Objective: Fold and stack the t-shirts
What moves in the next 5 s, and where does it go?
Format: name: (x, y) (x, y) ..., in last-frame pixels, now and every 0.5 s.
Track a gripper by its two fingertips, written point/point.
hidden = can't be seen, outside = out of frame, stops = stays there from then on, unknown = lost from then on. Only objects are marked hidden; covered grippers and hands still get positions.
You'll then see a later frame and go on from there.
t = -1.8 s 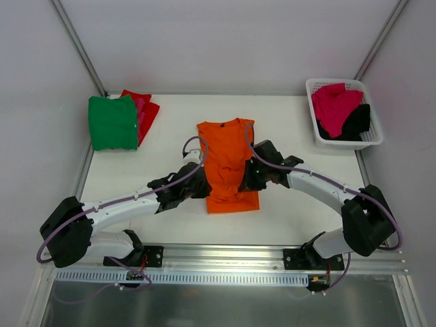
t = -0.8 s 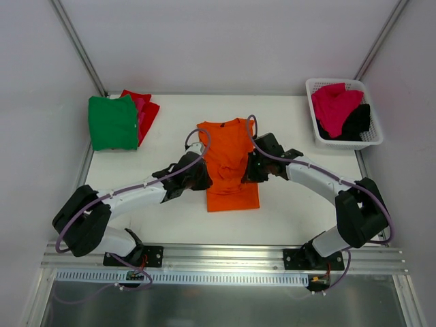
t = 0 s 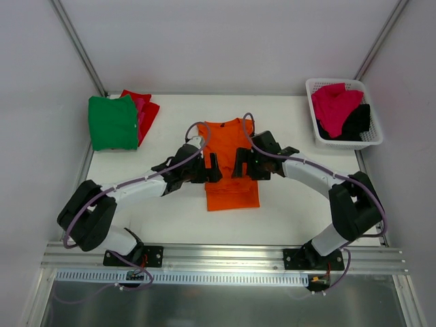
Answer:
robot's left gripper: (200, 175)/(221, 175) (212, 184)/(213, 184) (213, 192)/(214, 193) (223, 201)/(224, 201) (230, 198)/(231, 199) (232, 193)/(233, 193) (235, 192)/(236, 192) (234, 186)/(234, 186) (233, 167)/(234, 167) (218, 133)/(219, 133) (223, 156)/(224, 156)
robot's right gripper: (233, 176)/(252, 178) (235, 187)/(235, 187) (229, 203)/(229, 203) (230, 203)/(230, 203) (232, 202)/(232, 202) stops

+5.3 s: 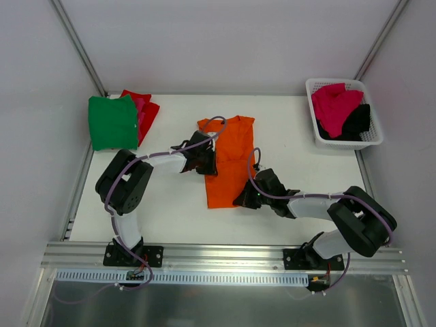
orange t-shirt: (229, 162) (230, 163) (230, 164) (230, 164) (230, 164) (230, 164) (230, 167) (230, 170) (230, 170) (233, 184) (234, 194)
robot's left gripper: (216, 173)/(217, 173) (213, 172)/(214, 172) (208, 148)/(209, 148) (190, 137)/(202, 133) (193, 131)/(201, 123) (198, 131)/(204, 123) (206, 132)/(210, 127) (208, 133)/(208, 132) (207, 129)/(208, 129) (210, 164)/(210, 164) (206, 186)/(207, 186)
robot's right gripper: (234, 202)/(234, 202) (235, 204)/(235, 204) (241, 156)/(241, 156) (245, 125)/(263, 131) (256, 115)/(268, 125) (244, 120)/(253, 131) (234, 135)/(235, 136) (237, 137)/(237, 137) (240, 133)/(240, 133) (245, 159)/(245, 159) (251, 185)/(252, 185)

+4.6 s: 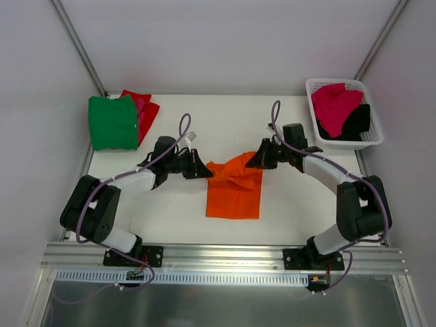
orange t-shirt: (234, 189) (233, 196) (233, 202) (232, 206) (232, 207) (232, 207) (232, 207) (232, 203) (232, 202) (230, 200) (227, 196)
robot's left gripper: (212, 173)/(212, 173) (205, 188)/(206, 188) (207, 201)/(209, 201) (194, 202)/(211, 201) (214, 180)/(219, 181) (234, 181)/(235, 181) (239, 196)/(240, 196) (240, 192)/(240, 192) (240, 191)/(240, 192) (236, 188)/(237, 188) (232, 186)/(233, 186)
robot's right gripper: (247, 165)/(247, 165) (252, 186)/(252, 187) (251, 199)/(252, 199) (244, 207)/(261, 206) (250, 197)/(251, 197) (251, 194)/(251, 194) (253, 196)/(253, 196) (251, 209)/(269, 208) (260, 199)/(269, 198) (247, 179)/(247, 179) (232, 182)/(232, 182)

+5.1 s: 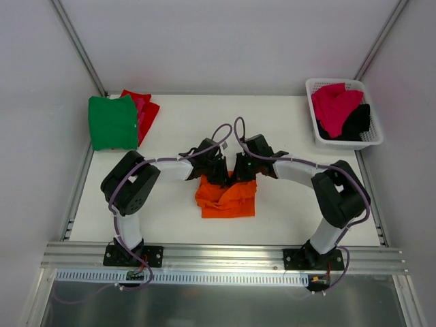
robot's left gripper: (231, 185)/(232, 185) (228, 183)/(228, 183) (226, 181)/(227, 181) (220, 171)/(221, 171) (218, 178)/(219, 178) stops
robot's right gripper: (230, 181)/(230, 181) (231, 197)/(231, 197) (243, 214)/(243, 214) (246, 214)/(246, 214) (246, 214)/(246, 214) (223, 180)/(223, 180) (219, 184)/(219, 184) (217, 173)/(217, 173) (219, 174)/(219, 174) (226, 183)/(226, 183) (237, 215)/(237, 215)

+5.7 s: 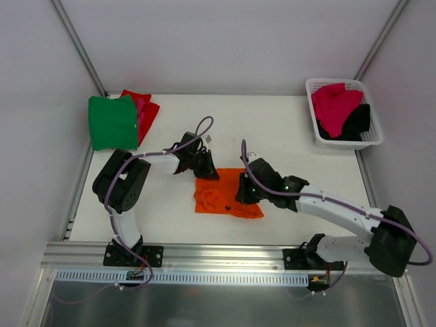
orange t-shirt: (226, 193) (226, 193) (225, 196) (221, 199) (219, 199) (219, 199) (218, 199) (217, 197) (217, 196) (220, 196) (224, 197)
robot's left gripper: (218, 177)/(219, 177) (218, 177)/(219, 177) (218, 177)/(219, 177) (219, 177)/(220, 177) (219, 177)/(220, 176) (214, 181)/(214, 180) (191, 199)/(206, 199) (186, 199)/(201, 199) (178, 198)/(195, 197) (196, 185)/(212, 185) (213, 186)/(223, 186)
robot's right gripper: (236, 198)/(236, 198) (227, 188)/(227, 188) (217, 188)/(217, 188) (203, 209)/(203, 209) (195, 216)/(195, 216) (216, 195)/(216, 195) (231, 194)/(232, 194) (230, 191)/(230, 191) (231, 190)/(231, 190) (233, 192)/(233, 192) (234, 192)/(234, 192)

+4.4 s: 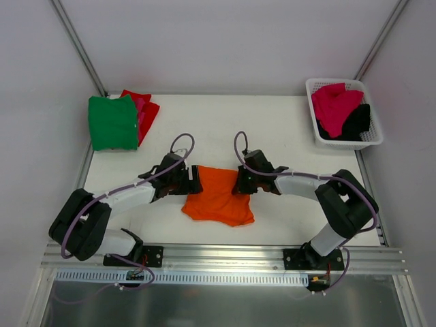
orange t-shirt: (219, 196) (222, 196) (226, 197) (213, 173) (172, 125) (138, 102) (117, 110) (107, 117) (113, 120) (116, 123) (115, 128)
robot's left gripper: (185, 190)/(202, 189) (214, 184)/(225, 184) (219, 194)/(220, 194) (216, 158)/(217, 158) (164, 112)/(166, 111) (128, 88)/(129, 87) (90, 96)/(91, 94) (98, 118)/(98, 116) (104, 124)/(105, 122) (107, 130)/(108, 119) (109, 137)/(114, 114)
robot's right gripper: (233, 192)/(233, 192) (234, 192)/(234, 192) (234, 192)/(234, 192) (232, 189)/(242, 186) (246, 204)/(256, 200) (246, 213)/(258, 209) (241, 213)/(255, 209) (238, 209)/(252, 205) stops

